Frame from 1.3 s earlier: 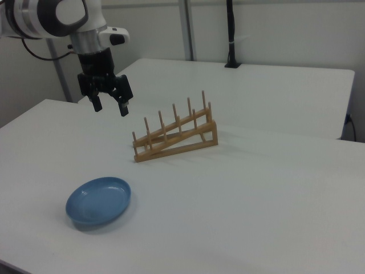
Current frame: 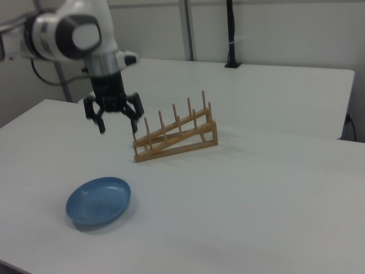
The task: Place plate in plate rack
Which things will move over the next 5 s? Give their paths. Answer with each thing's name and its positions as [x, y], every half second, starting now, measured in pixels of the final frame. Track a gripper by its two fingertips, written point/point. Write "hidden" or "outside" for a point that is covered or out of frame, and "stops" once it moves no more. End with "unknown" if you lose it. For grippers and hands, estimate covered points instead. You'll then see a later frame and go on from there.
blue plate: [99, 201] [99, 201] [99, 201] [100, 199] [109, 186] [126, 149] [146, 104] [161, 78] [168, 87] [171, 97] [172, 103]
gripper: [135, 132]/[105, 133] [140, 185]/[118, 187] [134, 201]/[122, 202] [132, 204]/[125, 205] [136, 183]/[135, 183] [139, 126]/[138, 126] [155, 81]/[154, 81] [175, 73]/[174, 74] [176, 82]/[176, 82] [179, 90]/[178, 91] [181, 96]/[175, 98]

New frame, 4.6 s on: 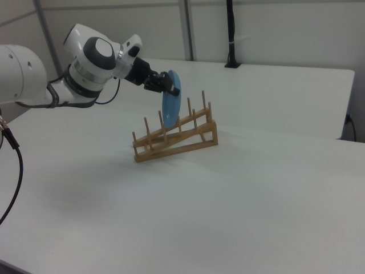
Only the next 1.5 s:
blue plate: [172, 99] [172, 104] [172, 110] [172, 113]
gripper: [179, 93]/[178, 93] [181, 95]/[173, 98] [174, 88]/[162, 90] [150, 93]/[137, 88]

